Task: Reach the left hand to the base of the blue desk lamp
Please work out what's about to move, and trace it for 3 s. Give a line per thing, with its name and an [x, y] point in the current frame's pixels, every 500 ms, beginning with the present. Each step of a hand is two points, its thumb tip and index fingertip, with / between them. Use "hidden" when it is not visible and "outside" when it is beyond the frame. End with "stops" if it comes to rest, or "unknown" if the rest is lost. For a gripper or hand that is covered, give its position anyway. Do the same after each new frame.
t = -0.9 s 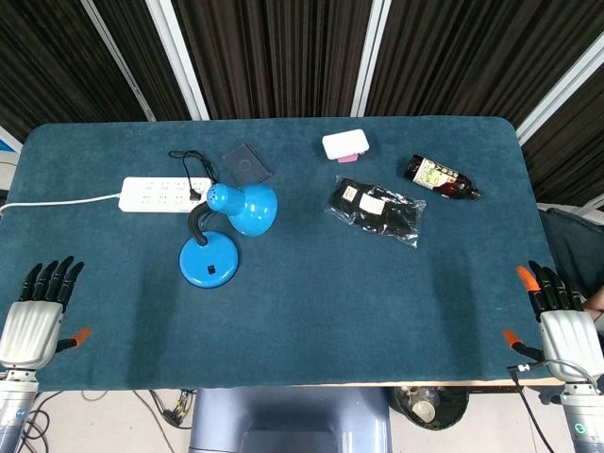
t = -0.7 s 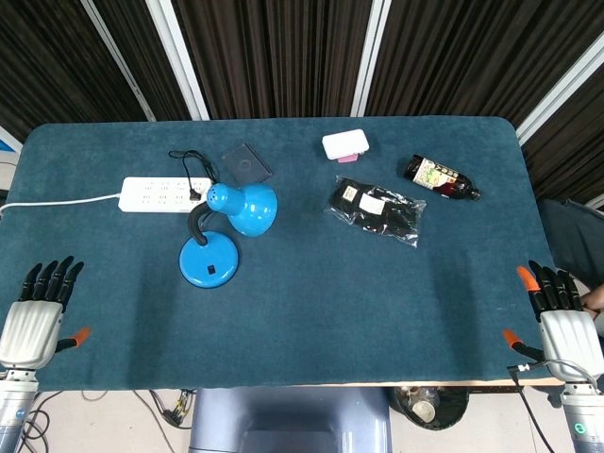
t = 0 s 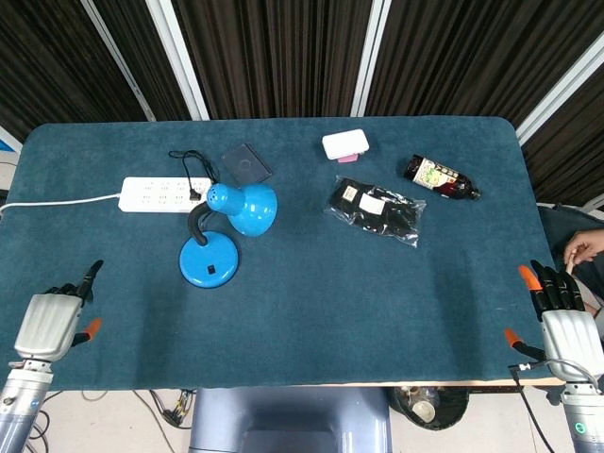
left robot hand: [100, 320]/[101, 261] [148, 305]/[164, 263] [184, 306]/[199, 267] [193, 306]/[209, 268] [199, 310]/[212, 270] [200, 311]/[214, 268] [207, 296]/[219, 251]
human hand: [576, 262]/[566, 263] [553, 256]/[549, 248] [555, 260]/[550, 251] stops

